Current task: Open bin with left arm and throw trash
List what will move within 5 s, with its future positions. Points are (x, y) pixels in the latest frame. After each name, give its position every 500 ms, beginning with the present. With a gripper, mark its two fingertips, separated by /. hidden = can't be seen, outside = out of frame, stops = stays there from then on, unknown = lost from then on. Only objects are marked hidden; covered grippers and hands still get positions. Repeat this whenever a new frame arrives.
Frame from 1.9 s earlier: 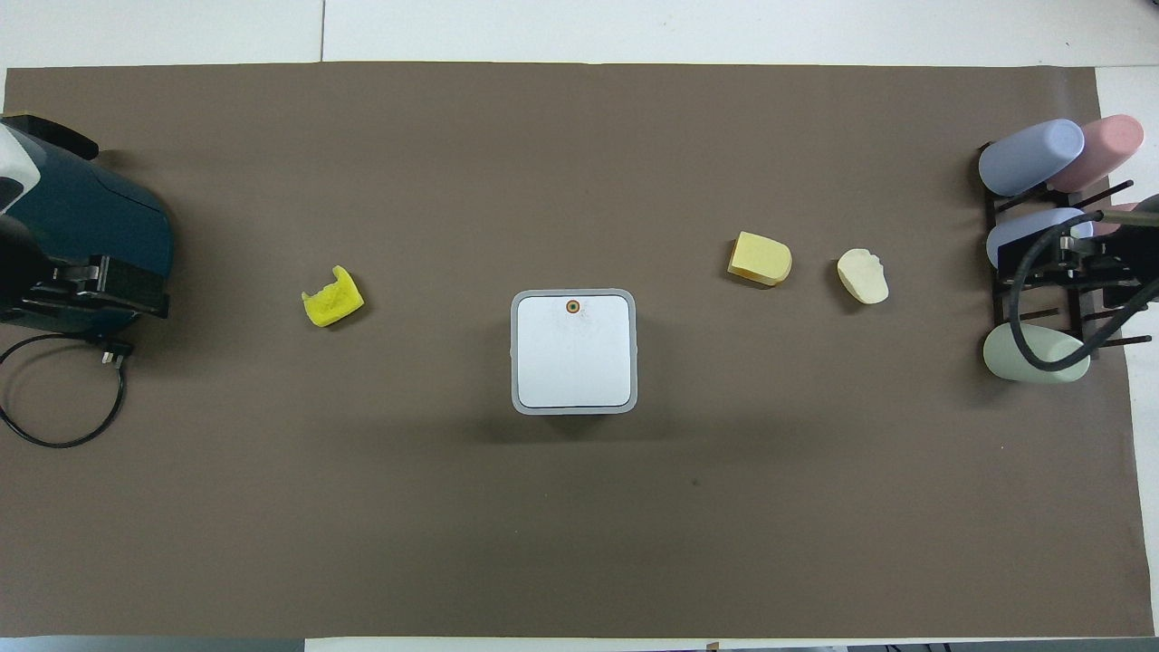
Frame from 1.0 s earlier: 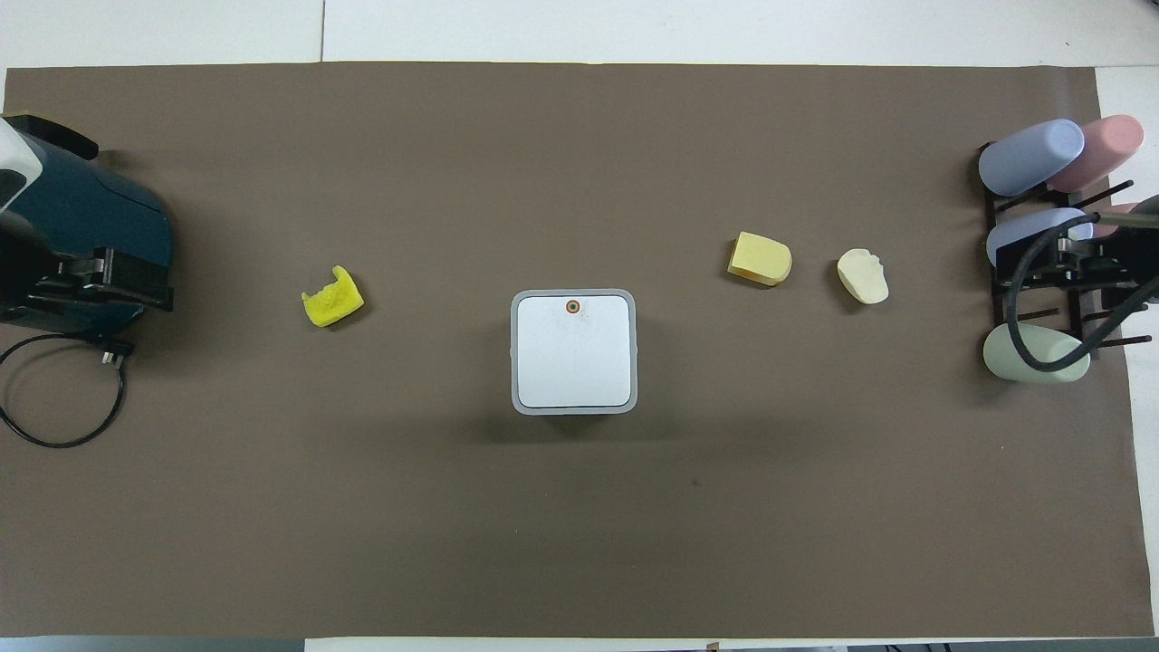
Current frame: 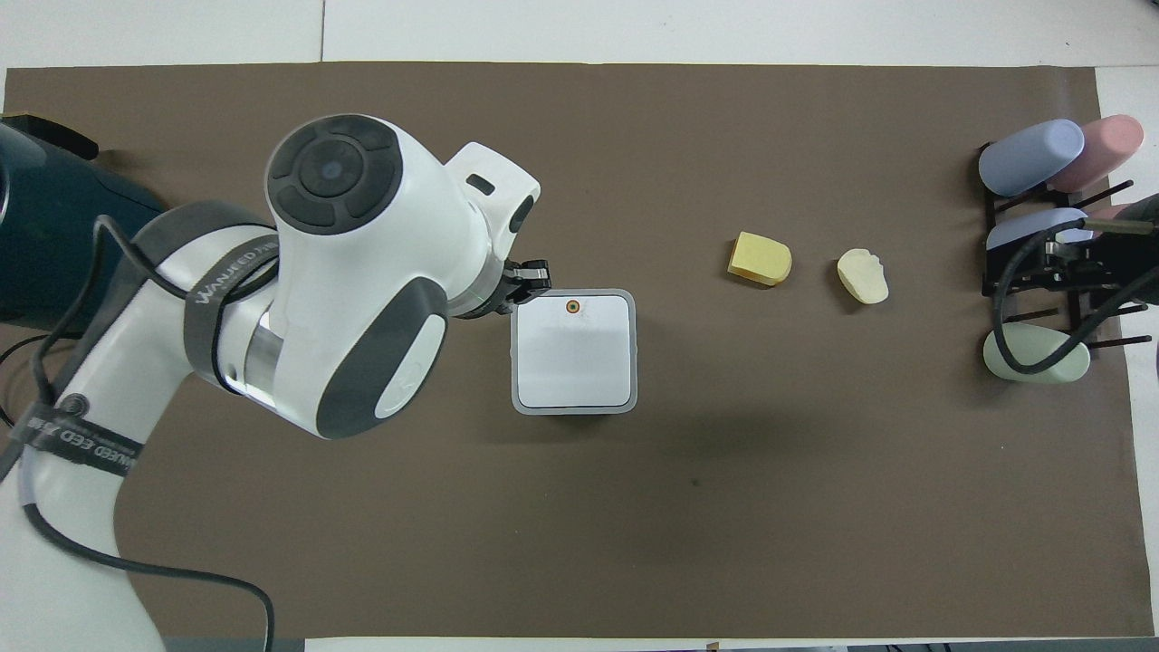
white bin lid: (574, 351) (574, 351) (574, 351) (574, 351) (574, 351) (574, 351) (574, 351) (574, 368) (574, 395) stops
cream food scrap: (862, 275) (862, 275) (862, 275) (862, 275) (862, 275) (864, 273) (867, 264) (826, 279) (732, 298) (621, 323) (581, 333)
robot's left gripper: (501, 300)/(500, 300) (544, 294)/(543, 294) (568, 308)/(567, 308) (574, 316)/(573, 316) (573, 318)/(572, 318) (573, 318)/(572, 318) (571, 318)/(570, 318) (515, 320)/(514, 320) (319, 311)/(318, 311) (312, 318)/(259, 314) (338, 317)/(273, 308)
robot's right gripper: (1093, 298)/(990, 287) (1007, 279)/(923, 279) (934, 244)/(865, 257) (902, 268)/(842, 289) (888, 268)/(838, 295) (868, 278)/(859, 283) (868, 271)/(865, 273) (834, 287)/(830, 288) (726, 307)/(721, 307) (616, 327)/(611, 325) (578, 343)/(574, 342)

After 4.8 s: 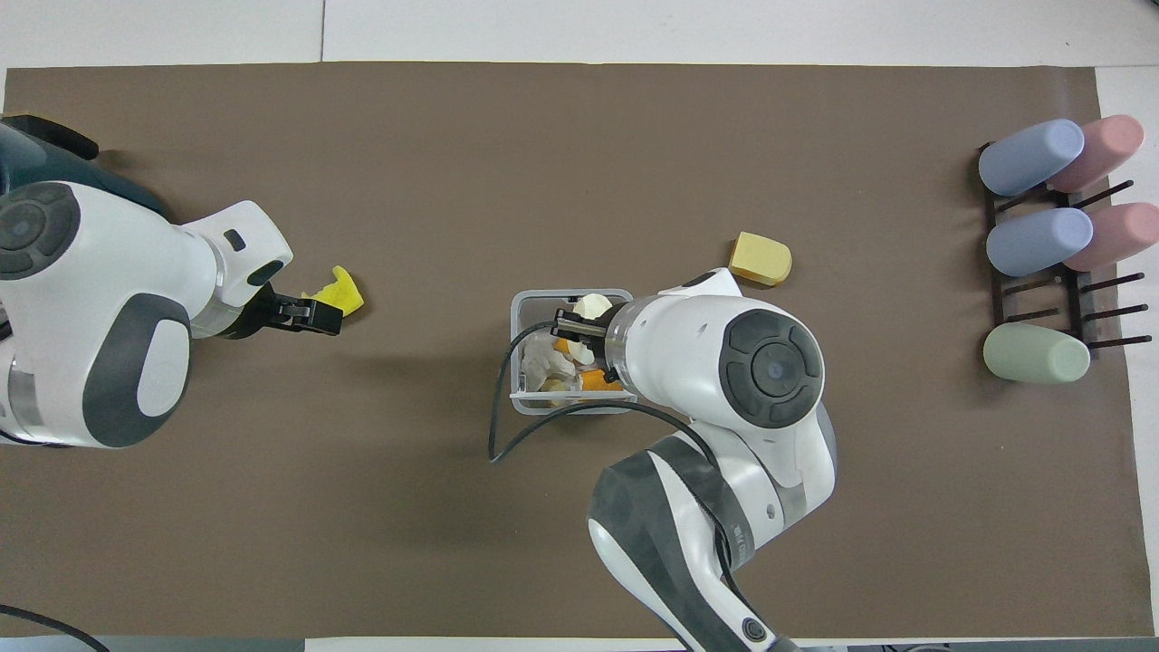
bright yellow peel scrap: (333, 299) (333, 299) (333, 299) (331, 303) (332, 297) (375, 290) (532, 324) (559, 340) (558, 349) stops
cream food scrap: (589, 326) (569, 345) (553, 340) (549, 330) (549, 330) (549, 330) (549, 330) (549, 330) hidden hidden (549, 330)
pale yellow fruit chunk: (761, 259) (761, 259) hidden (761, 259) (761, 259) (760, 259) (757, 257) (759, 257) (781, 267) (770, 285) (683, 312)
robot's left gripper: (328, 322)/(258, 314) (350, 308)/(288, 297) (359, 306)/(300, 294) (355, 307)/(314, 298) (334, 293)/(332, 292) (433, 271)/(430, 271) (537, 311)/(534, 312) (561, 329)/(558, 329) (580, 331)/(542, 333) (582, 321)/(512, 328) (454, 243)/(380, 265)
robot's right gripper: (588, 332)/(584, 331) (594, 348)/(567, 337) (635, 346)/(565, 323) (789, 255)/(720, 247) (788, 249)/(724, 254) (782, 249)/(724, 262) (759, 257)/(744, 262) (762, 256)/(755, 258) (789, 267)/(781, 268) (795, 284)/(787, 284) (678, 310)/(670, 309)

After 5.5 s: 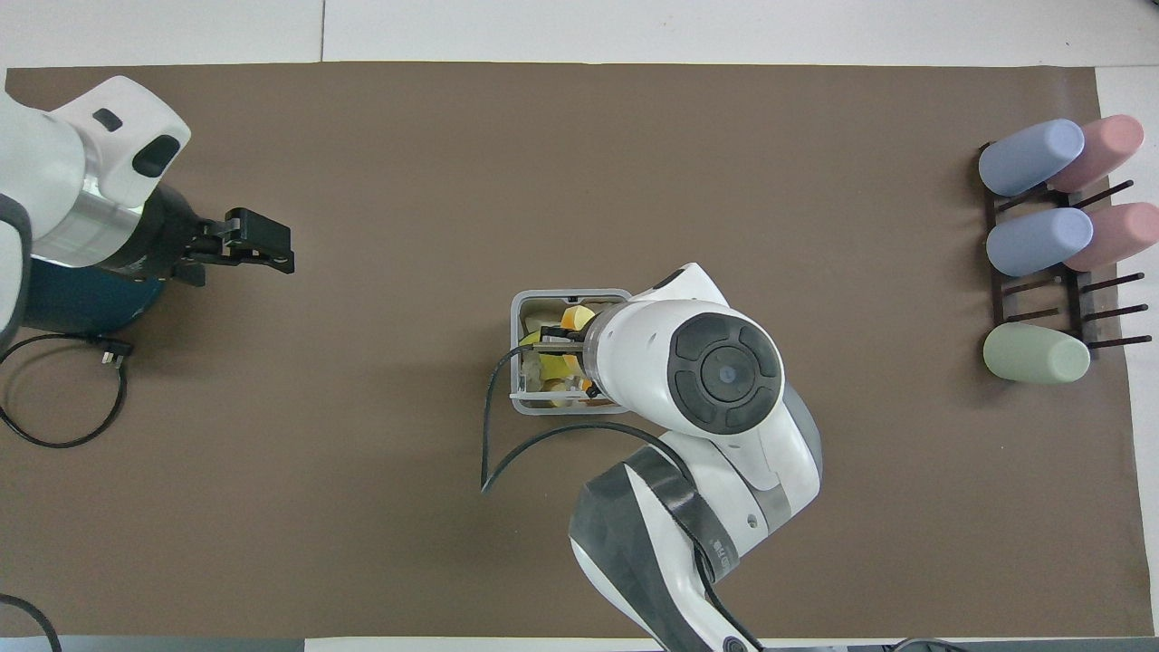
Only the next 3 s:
robot's left gripper: (287, 258)/(204, 272) (217, 316)/(122, 317) (197, 322)/(99, 323) (176, 313)/(74, 315) stops
robot's right gripper: (587, 342)/(579, 341) (600, 344)/(565, 340) (643, 348)/(568, 341) (818, 275)/(738, 269) (988, 276)/(899, 276) (1070, 284)/(974, 280) (1062, 299)/(965, 297)

